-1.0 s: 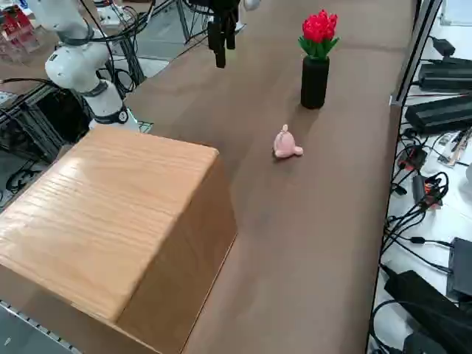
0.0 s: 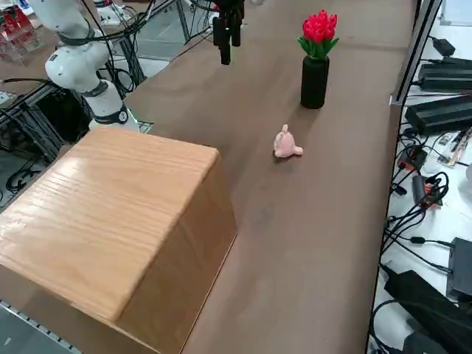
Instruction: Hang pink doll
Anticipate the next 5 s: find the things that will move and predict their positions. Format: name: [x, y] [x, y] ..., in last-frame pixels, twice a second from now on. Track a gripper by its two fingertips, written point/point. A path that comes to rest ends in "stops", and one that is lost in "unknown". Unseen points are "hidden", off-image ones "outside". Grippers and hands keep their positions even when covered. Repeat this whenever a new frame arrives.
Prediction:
pink plush doll: [286, 144] [286, 144] [286, 144] [286, 144] [286, 144] [286, 144] [286, 144] [286, 143] [285, 141] [276, 135] [263, 129]
gripper: [225, 63]/[236, 46] [213, 70]/[228, 54] [220, 76]/[245, 67] [253, 89]/[281, 87] [276, 113]/[301, 113] [277, 124]/[301, 125] [277, 132]/[299, 134] [283, 138]/[291, 138] [287, 136]/[289, 136] [282, 125]/[284, 125] [267, 119]/[268, 119]

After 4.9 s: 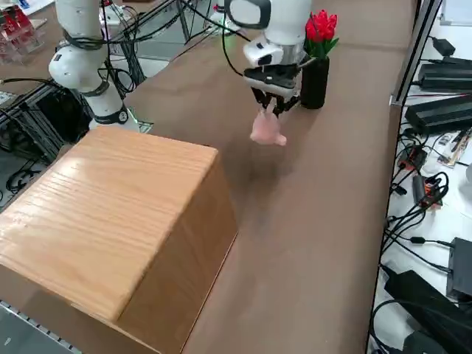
pink plush doll: [267, 129] [249, 128] [239, 136] [229, 145] [229, 147] [228, 150] [228, 153] [228, 158] [229, 167] stops
gripper: [271, 120]/[272, 121] [253, 117]/[254, 117] [239, 127]/[241, 127] [231, 131]/[233, 131] [231, 131]/[233, 132] [227, 136]/[229, 137] [225, 139]/[227, 139] [216, 132]/[238, 136] [206, 117]/[239, 111] [227, 91]/[254, 74] [234, 64]/[247, 45]

